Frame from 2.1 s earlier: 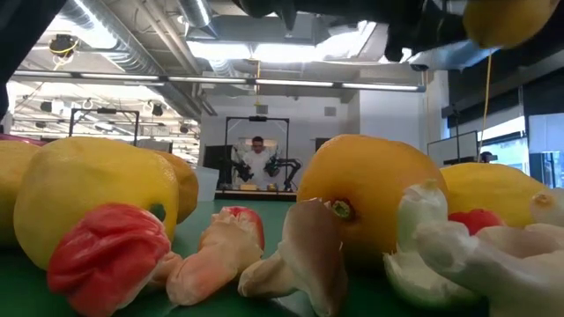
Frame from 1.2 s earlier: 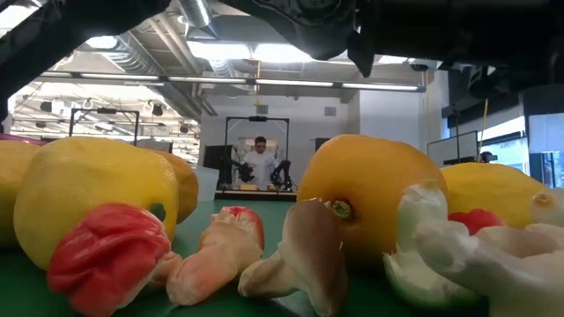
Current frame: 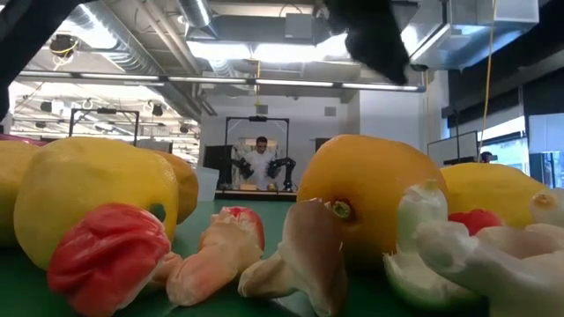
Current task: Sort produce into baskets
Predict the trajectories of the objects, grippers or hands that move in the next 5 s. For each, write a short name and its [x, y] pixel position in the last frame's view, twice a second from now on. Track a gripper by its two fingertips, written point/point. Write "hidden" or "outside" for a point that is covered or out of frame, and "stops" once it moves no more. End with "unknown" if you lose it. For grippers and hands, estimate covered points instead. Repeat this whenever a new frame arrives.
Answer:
yellow lemon: hidden hidden hidden hidden hidden [500, 58] [540, 21] [562, 18] hidden hidden hidden
robot's left gripper: [403, 89]/[404, 70] [398, 165]/[394, 158] [396, 205]/[397, 208] [409, 196]/[417, 196] [441, 133]/[461, 121] [512, 29]/outside [561, 8]/outside outside outside outside outside

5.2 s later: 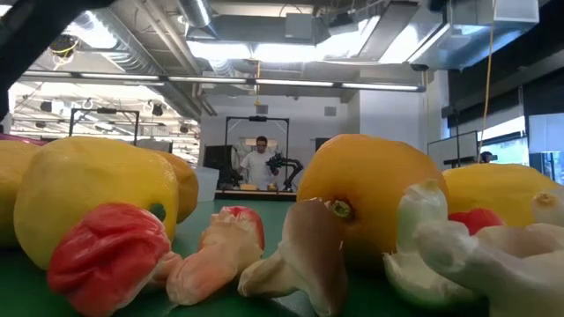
robot's left gripper: outside outside outside [145, 30]/outside [149, 79]/[154, 43] [105, 106]/[107, 61] [99, 160]/[100, 130] [113, 182]/[115, 160] [97, 218]/[96, 209] [101, 219]/[103, 212] [173, 161]/[179, 148]

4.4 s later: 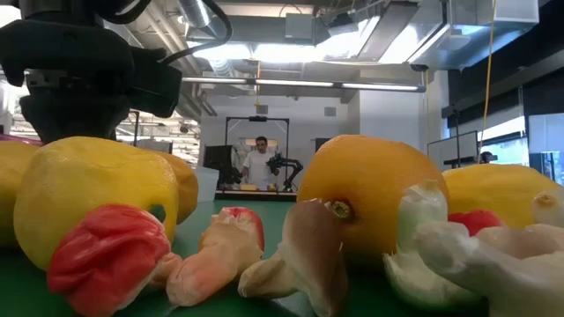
yellow lemon: hidden hidden [272, 79] [374, 57] [477, 36] [559, 29] [561, 77] [562, 125] hidden hidden hidden
robot's left gripper: [97, 219]/[99, 213] [147, 177]/[151, 166] [300, 86]/[314, 60] [405, 67]/[427, 33] [528, 42]/outside outside outside outside [475, 92]/[483, 61] [382, 128]/[332, 107] [405, 140]/[363, 135]

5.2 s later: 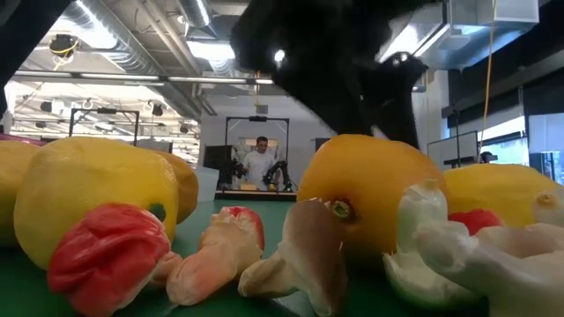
yellow-orange citrus fruit: hidden hidden hidden hidden hidden [463, 66] [546, 4] hidden hidden hidden hidden
robot's left gripper: [410, 158]/[368, 154] [406, 194]/[363, 197] [394, 235]/[352, 244] [395, 229]/[367, 237] [396, 199]/[373, 209] [503, 75]/[515, 69] outside outside outside outside outside

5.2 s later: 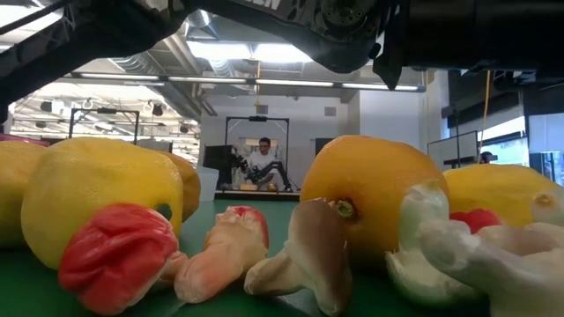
orange citrus fruit: [163, 188] [163, 188] [163, 188] [163, 188] [163, 188] [164, 189] [167, 189] [169, 189] [210, 154] [260, 111] [381, 22]
robot's left gripper: outside outside outside outside outside [155, 105]/[185, 73] [132, 161]/[172, 140] [122, 204]/[167, 190] [165, 206]/[195, 199] [253, 138]/[284, 109] [380, 39]/outside

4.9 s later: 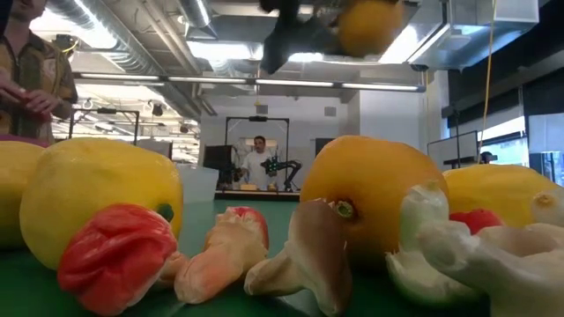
orange citrus fruit: [370, 26] [427, 9] [530, 2] hidden hidden hidden hidden hidden hidden hidden hidden
robot's left gripper: [368, 54]/[398, 3] [421, 29]/outside [532, 15]/outside outside outside outside outside outside outside outside [48, 30]/outside

